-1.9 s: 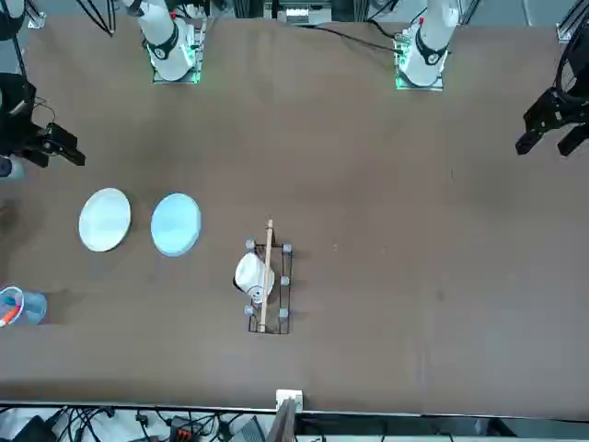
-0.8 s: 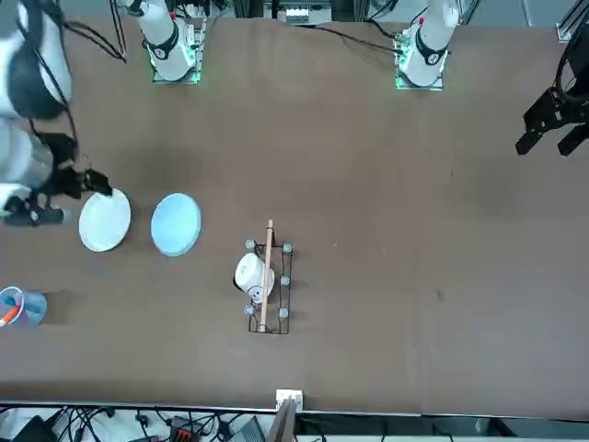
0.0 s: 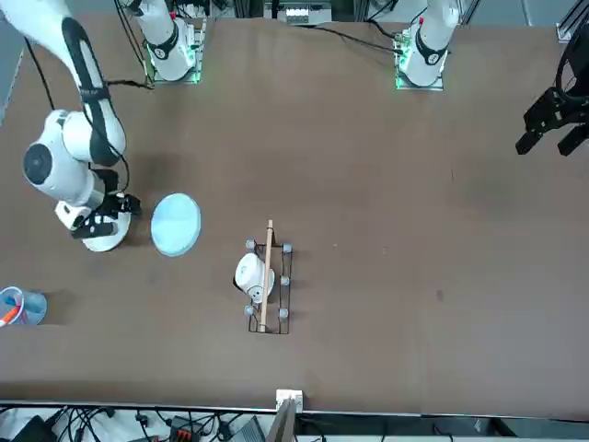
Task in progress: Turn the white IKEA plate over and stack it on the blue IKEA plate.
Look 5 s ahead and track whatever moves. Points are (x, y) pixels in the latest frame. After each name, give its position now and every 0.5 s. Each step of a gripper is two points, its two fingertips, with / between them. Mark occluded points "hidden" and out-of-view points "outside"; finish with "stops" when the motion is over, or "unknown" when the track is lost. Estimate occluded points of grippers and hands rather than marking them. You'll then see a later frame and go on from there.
white plate: (105, 219) (105, 219) (105, 220) (104, 218) (102, 215) (121, 192) (133, 181) (136, 194) (153, 199) (170, 203) (183, 208)
left gripper: (139, 213)/(114, 215) (142, 218)/(118, 221) (134, 221)/(128, 222) (128, 211)/(122, 212) (121, 201)/(117, 203) (123, 165)/(120, 167) (113, 145)/(111, 151) (110, 159)/(111, 166) (130, 167)/(131, 173) (149, 175)/(150, 181) (163, 182)/(164, 189)

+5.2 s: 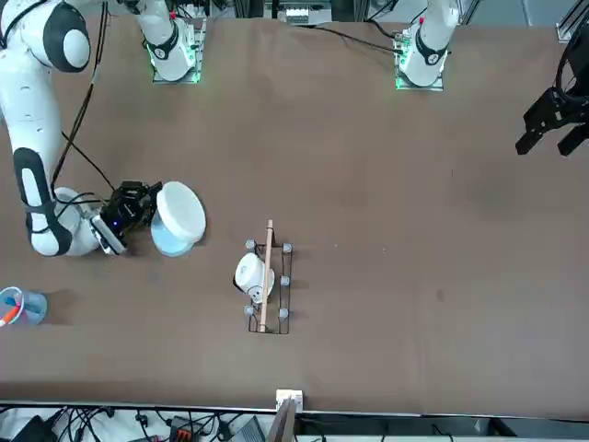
white plate: (181, 212) (179, 215) (177, 220) (173, 226) (171, 229) (173, 232) stops
left gripper: (162, 186)/(164, 192) (160, 190)/(162, 196) (157, 188)/(161, 213) (149, 188)/(154, 218) (135, 192)/(140, 221) (118, 197)/(123, 224) (93, 201)/(94, 229) (84, 207)/(76, 238) (110, 213)/(92, 237) (141, 211)/(117, 222) (156, 222)/(132, 227)

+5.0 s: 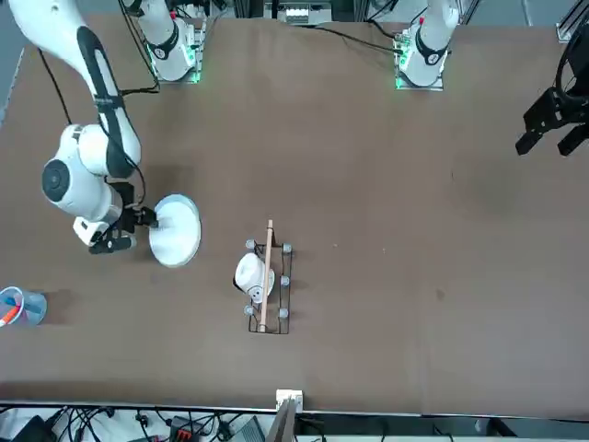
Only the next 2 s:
left gripper: (156, 222)/(132, 227) (163, 223)/(139, 228) (164, 219)/(140, 225) (156, 218)/(132, 223) (145, 220)/(120, 224)

